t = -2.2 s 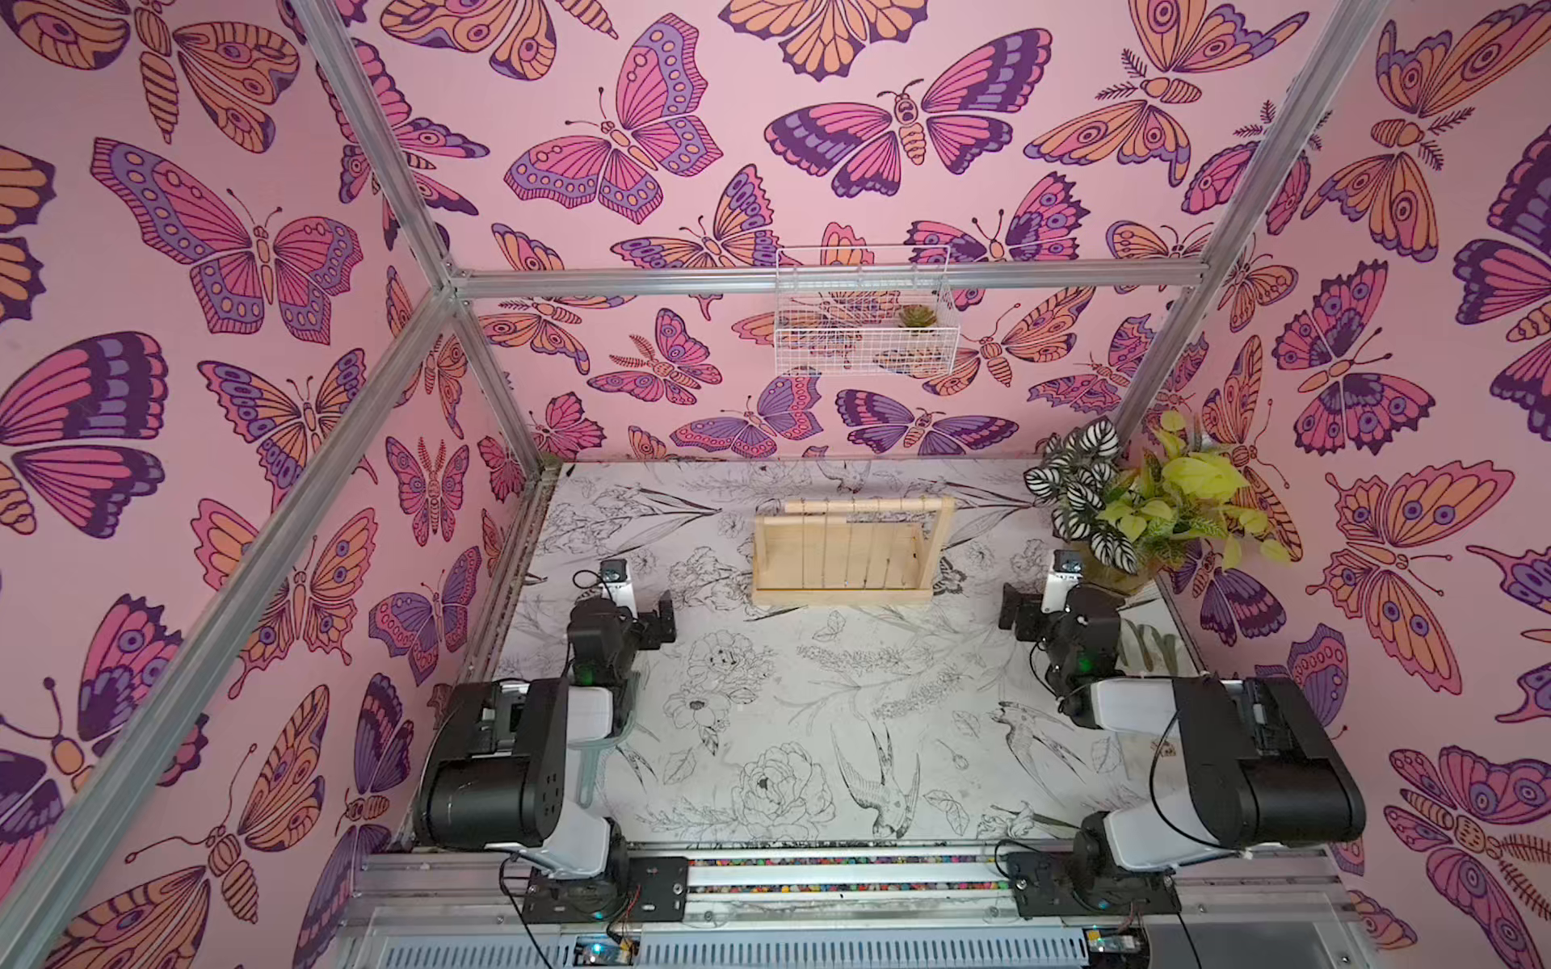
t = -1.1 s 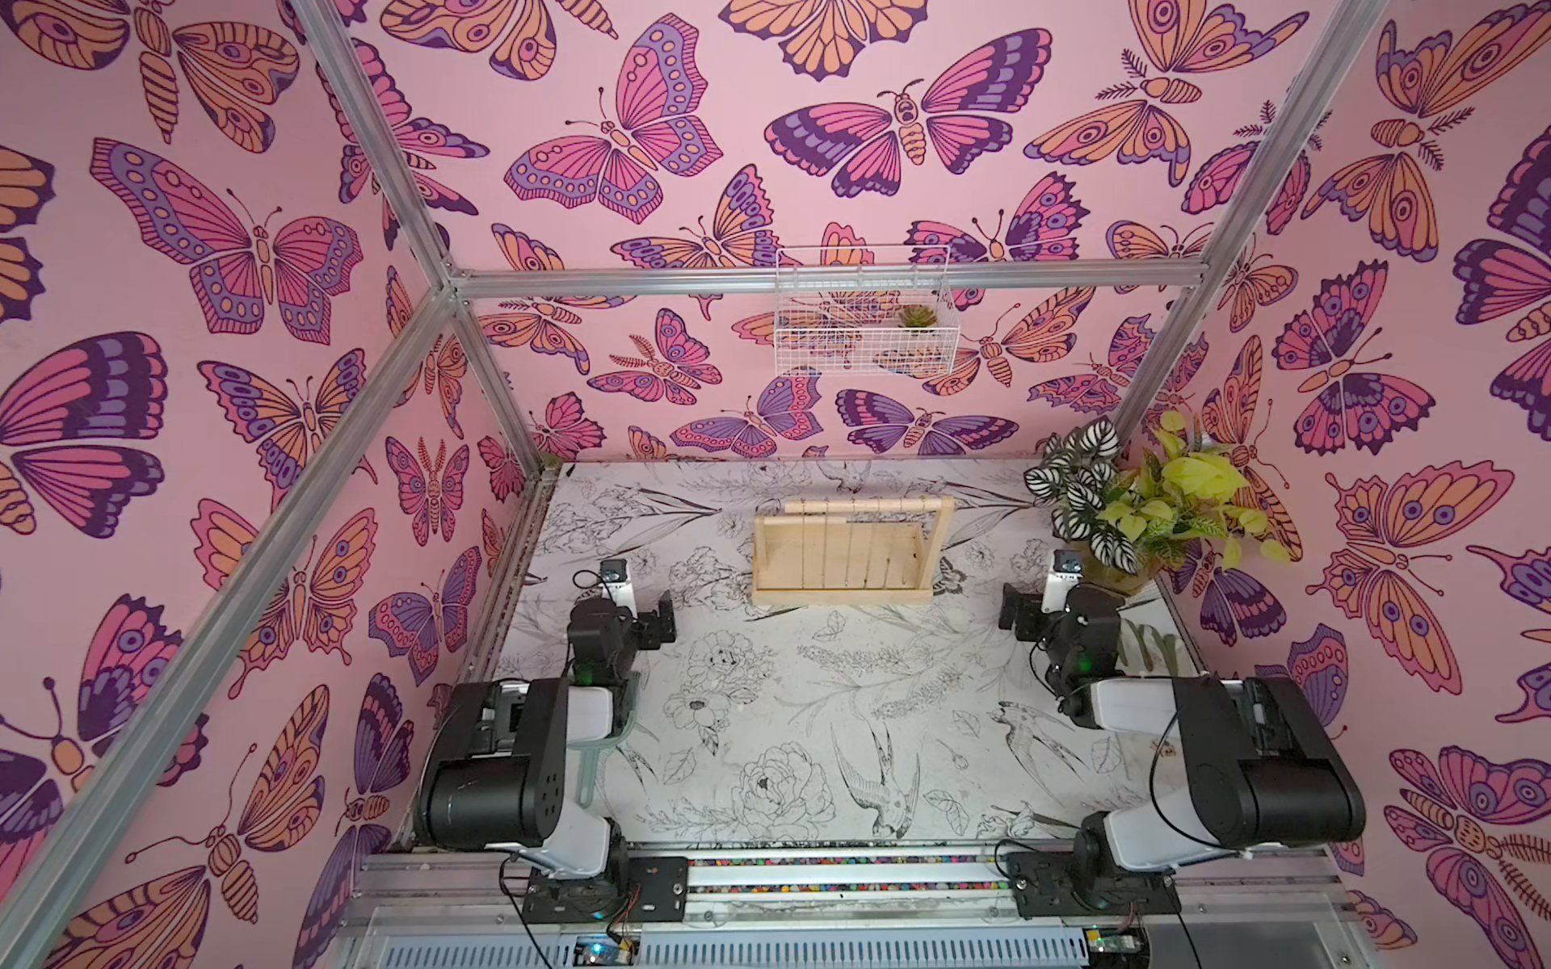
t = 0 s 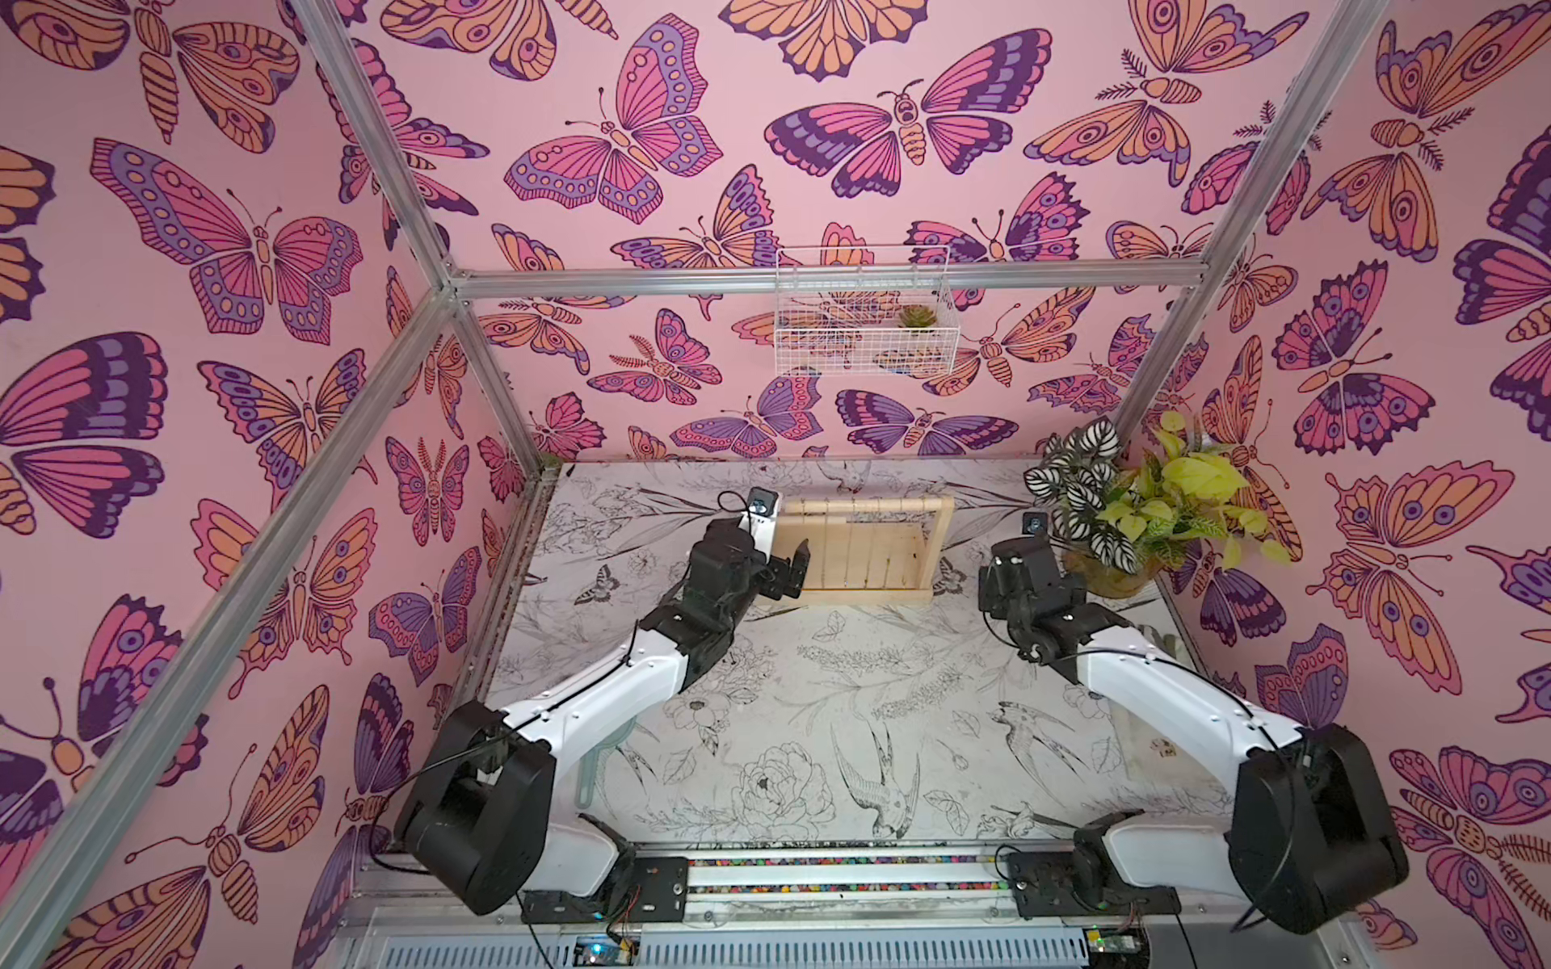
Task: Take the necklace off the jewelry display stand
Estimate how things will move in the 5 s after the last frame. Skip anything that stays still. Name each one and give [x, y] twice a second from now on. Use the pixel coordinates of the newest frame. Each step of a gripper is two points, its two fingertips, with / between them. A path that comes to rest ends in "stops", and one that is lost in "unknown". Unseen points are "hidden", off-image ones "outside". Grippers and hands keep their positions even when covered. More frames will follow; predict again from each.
robot's left gripper: [745, 521]/[804, 542] [766, 520]/[816, 536] [769, 515]/[817, 529] [777, 508]/[817, 519] [783, 505]/[811, 513] [791, 508]/[802, 511] [794, 509]/[798, 510] [792, 508]/[793, 508] [788, 506]/[788, 506] [778, 507]/[778, 507] [764, 497]/[765, 497]

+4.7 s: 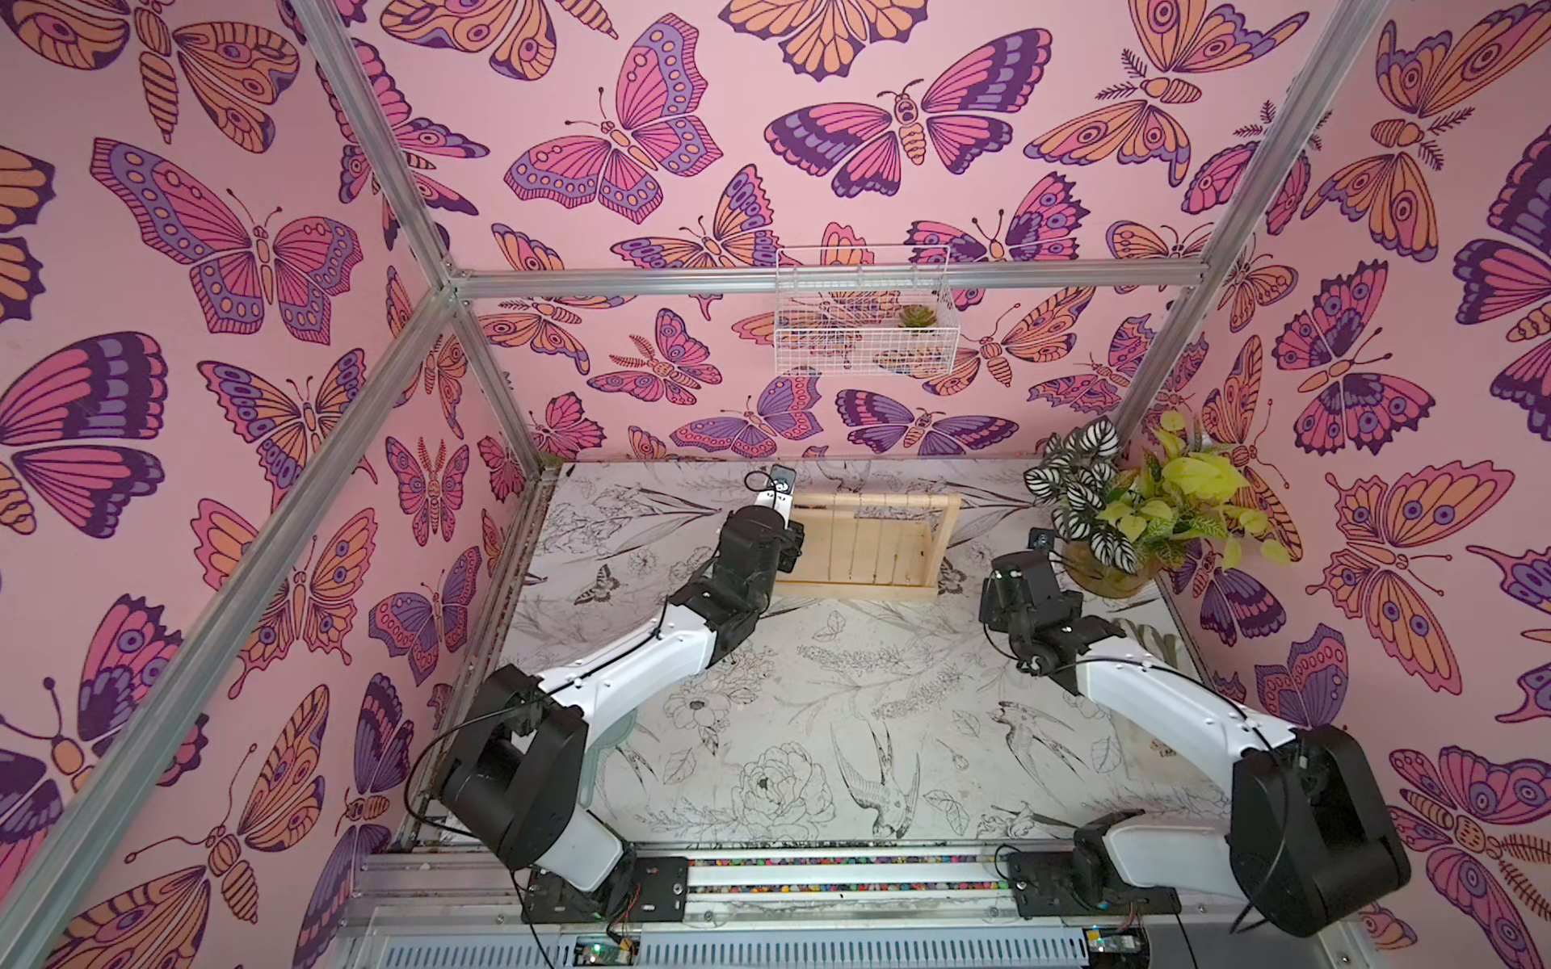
robot's left gripper: [772, 503]/[773, 503] [760, 497]/[761, 498] [748, 494]/[749, 494] [739, 510]/[740, 510] [741, 544]/[741, 544] [740, 551]/[741, 551] [761, 560]/[762, 561] [792, 594]/[793, 595] stops
robot's right gripper: [999, 590]/[1054, 599] [999, 590]/[1054, 599] [999, 590]/[1054, 599] [1000, 593]/[1054, 602] [980, 610]/[1028, 616] [948, 622]/[991, 622] [866, 634]/[898, 621] [829, 632]/[843, 617] [797, 628]/[802, 620] stops

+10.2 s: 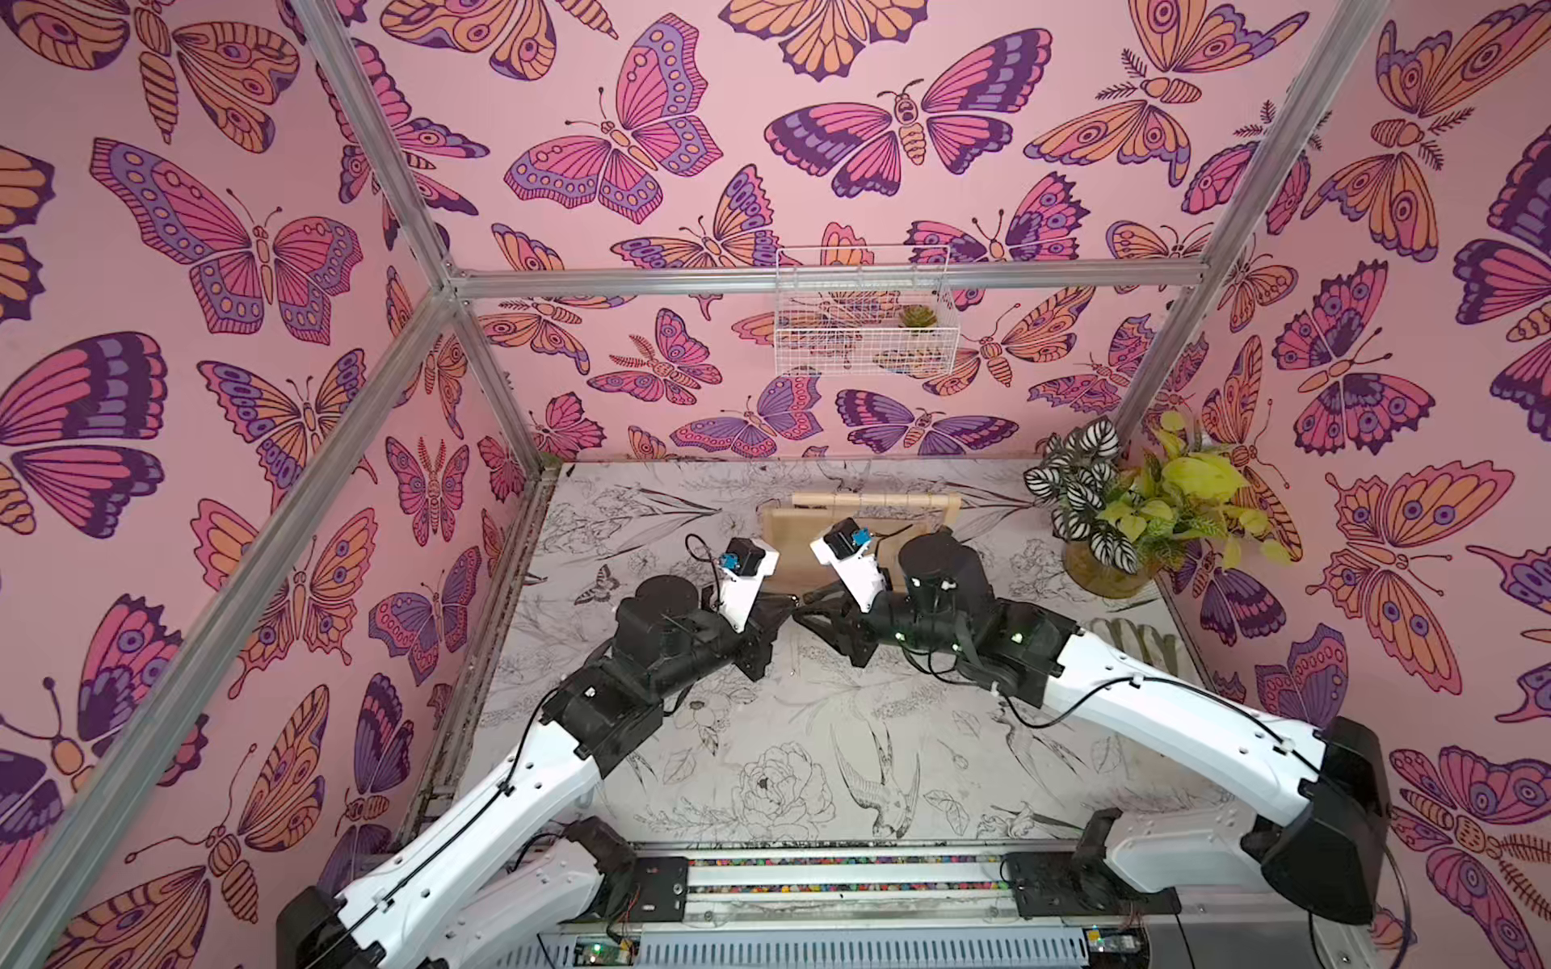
thin chain necklace: [797, 640] [797, 640] [797, 640] [800, 640] [802, 637] [804, 644] [801, 703] [780, 749] [772, 755] [763, 761] [763, 741]
robot's left gripper: [795, 600]/[796, 600] [797, 602]/[798, 602] [798, 600]/[799, 600] [799, 599]/[800, 600] [789, 602]/[807, 616] [736, 586]/[767, 600] [712, 576]/[749, 587] stops
robot's right gripper: [793, 614]/[803, 602] [790, 616]/[792, 614] [795, 614]/[796, 613] [800, 613]/[800, 613] [805, 588]/[805, 588] [808, 598]/[808, 597] [801, 675]/[801, 675] [781, 726]/[781, 725] [764, 739]/[765, 739] [756, 736]/[757, 736] [752, 705]/[753, 705]

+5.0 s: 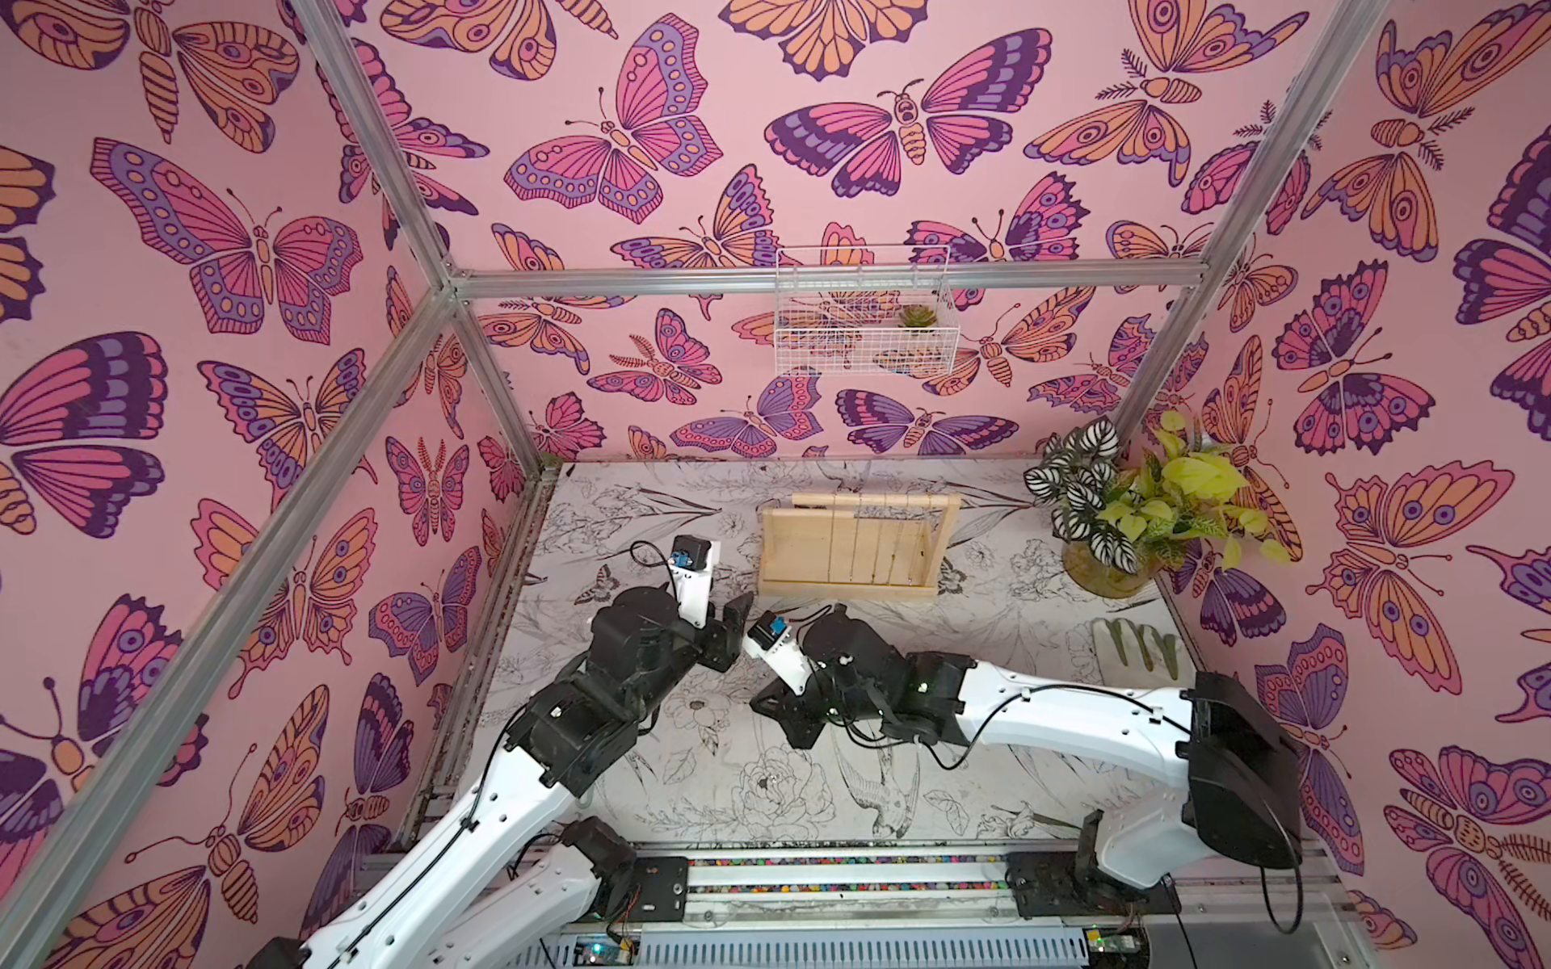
robot's left gripper: [712, 582]/[750, 595] [717, 577]/[755, 590] [713, 570]/[753, 582] [713, 568]/[752, 581] [713, 568]/[752, 580] [714, 568]/[753, 581] [713, 568]/[751, 580] [711, 567]/[750, 580] [713, 568]/[752, 580] [741, 588]/[766, 592] [746, 615]/[773, 613]
robot's right gripper: [752, 705]/[753, 705] [757, 687]/[758, 687] [757, 667]/[757, 666] [760, 653]/[760, 653] [762, 650]/[763, 650] [762, 639]/[762, 639] [762, 639]/[762, 639] [758, 637]/[766, 632] [774, 639]/[778, 636] [803, 675]/[803, 675] [785, 730]/[785, 730]

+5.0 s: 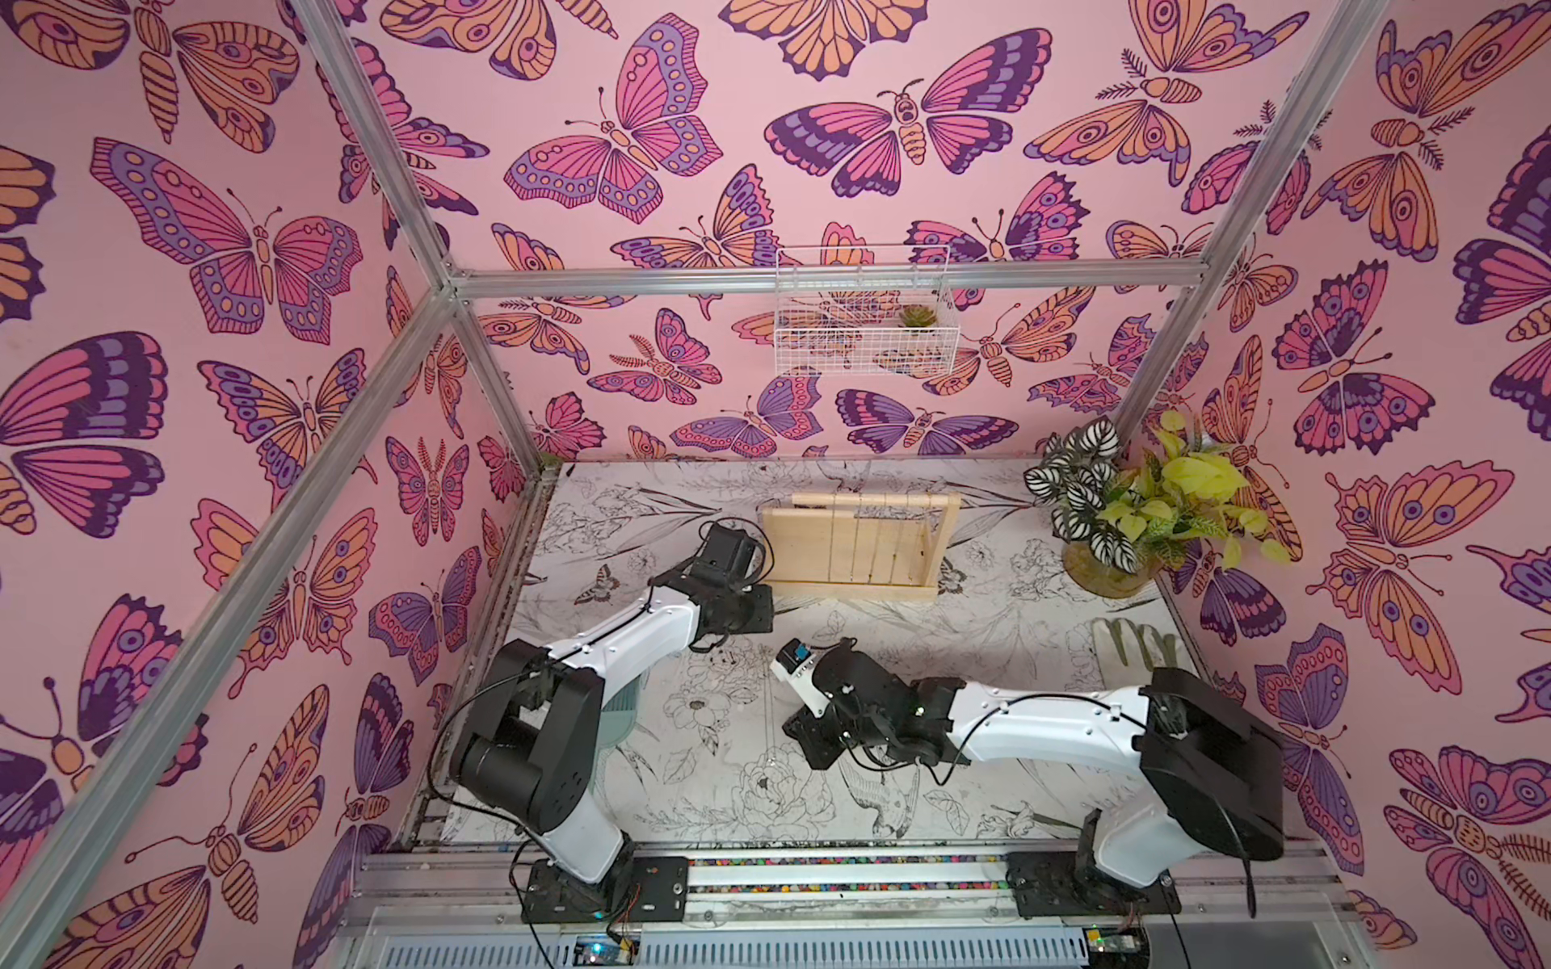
robot's left gripper: [746, 615]/[773, 613] [766, 618]/[767, 618] [763, 640]/[764, 640] [765, 644]/[766, 644] [771, 649]/[772, 649] [771, 643]/[772, 643] [771, 634]/[772, 634] [770, 636]/[770, 636] stops
robot's right gripper: [785, 730]/[785, 730] [802, 716]/[802, 716] [827, 706]/[827, 706] stops

